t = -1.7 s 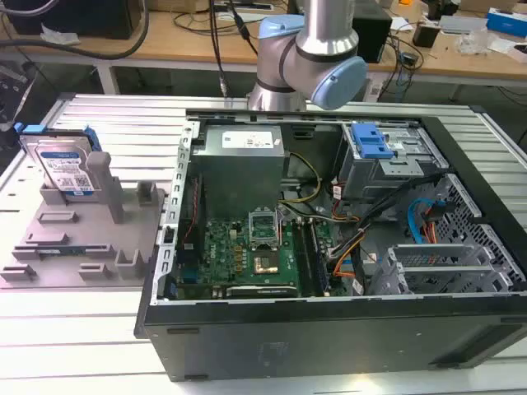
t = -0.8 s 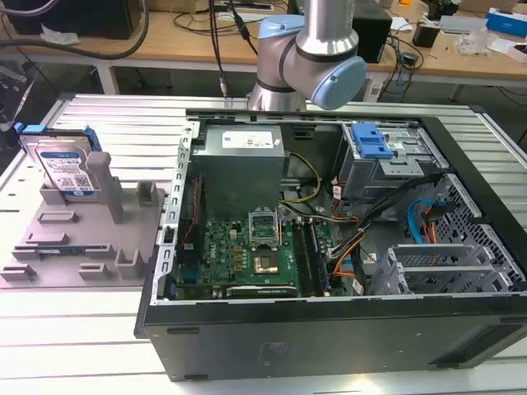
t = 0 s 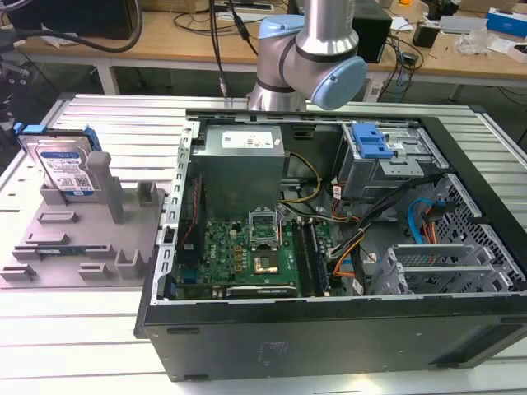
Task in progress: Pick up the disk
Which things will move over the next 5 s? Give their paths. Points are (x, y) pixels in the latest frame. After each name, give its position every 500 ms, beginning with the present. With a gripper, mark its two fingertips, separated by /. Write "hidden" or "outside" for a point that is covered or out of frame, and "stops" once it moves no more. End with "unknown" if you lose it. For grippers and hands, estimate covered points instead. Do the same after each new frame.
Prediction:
black robot gripper: (16, 149)/(19, 137) (24, 151)/(21, 138) (28, 152)/(23, 139) (29, 153)/(23, 140) (28, 153)/(24, 140) (27, 152)/(25, 139) (26, 151)/(26, 138) (24, 149)/(26, 136) (22, 147)/(26, 134) (20, 145)/(26, 132) (19, 143)/(27, 130)

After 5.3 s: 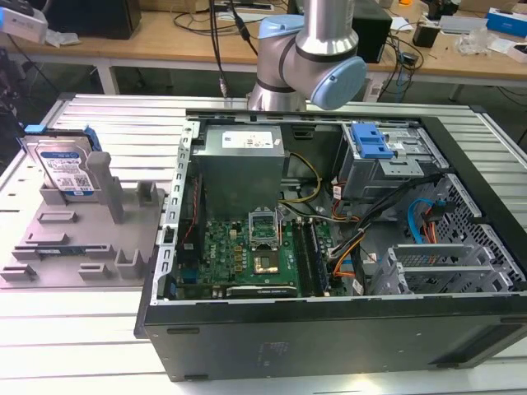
black robot gripper: (18, 142)/(27, 128) (15, 142)/(27, 126) (13, 140)/(28, 122) (13, 135)/(29, 116) (14, 132)/(30, 112) (16, 134)/(33, 114) (19, 136)/(35, 115) (25, 139)/(40, 119) (30, 143)/(43, 123) (32, 145)/(45, 126) (33, 148)/(47, 128)

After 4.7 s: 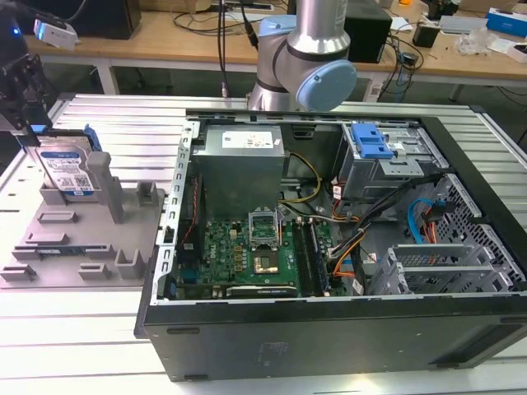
black robot gripper: (33, 146)/(46, 127) (34, 149)/(47, 129) (35, 152)/(48, 131) (35, 154)/(49, 133) (36, 155)/(49, 134) (36, 155)/(49, 135) (37, 156)/(49, 135) (37, 156)/(49, 136) (38, 156)/(48, 138) (39, 155)/(47, 141) (40, 155)/(46, 143)

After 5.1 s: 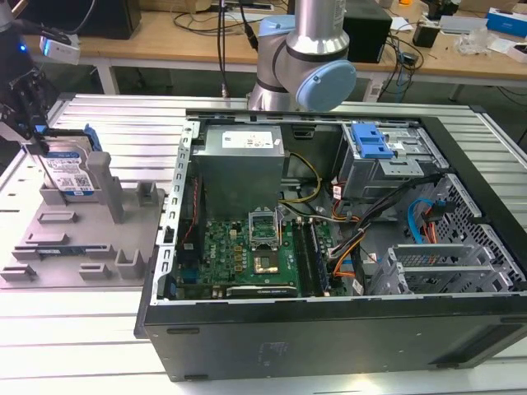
hard disk in blue caddy: (66, 165) (66, 165) (66, 163) (65, 161) (63, 158) (59, 151) (54, 142) (48, 125) (42, 109) (36, 92) (30, 77)
black robot gripper: (40, 155)/(46, 143) (40, 154)/(46, 143) (39, 152)/(45, 140) (38, 151)/(44, 139) (36, 148)/(42, 136) (32, 140)/(38, 128) (26, 128)/(32, 118) outside outside outside outside

